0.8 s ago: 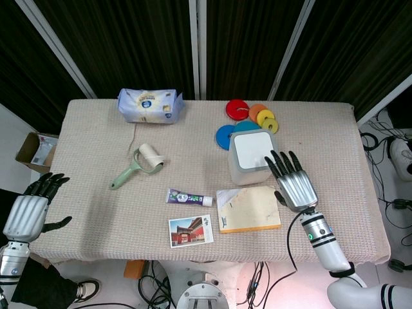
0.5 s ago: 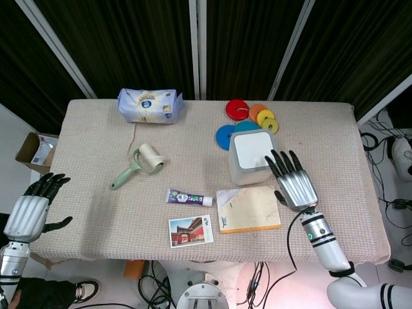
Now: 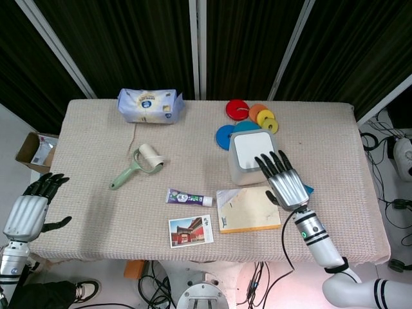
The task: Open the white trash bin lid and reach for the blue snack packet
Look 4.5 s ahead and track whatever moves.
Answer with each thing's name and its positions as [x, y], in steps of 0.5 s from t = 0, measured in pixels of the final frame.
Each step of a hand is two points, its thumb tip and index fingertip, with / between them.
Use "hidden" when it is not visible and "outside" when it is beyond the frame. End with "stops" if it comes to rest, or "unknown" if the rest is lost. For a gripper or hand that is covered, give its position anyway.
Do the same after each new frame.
white trash bin lid: [254, 150] [255, 150] [254, 142] [254, 129] stops
blue snack packet: [300, 197] [300, 197] [300, 197] [300, 197] [300, 197] [299, 196] [297, 196] [301, 195] [301, 171] [271, 151]
right hand: [267, 191]/[256, 158] [267, 191]/[256, 157] [273, 189]/[266, 155] [294, 198]/[289, 164] [303, 213]/[297, 179] [302, 212]/[295, 181] [299, 208]/[293, 187] [302, 202]/[299, 185] [301, 178]/[300, 162] [275, 162]/[271, 138]

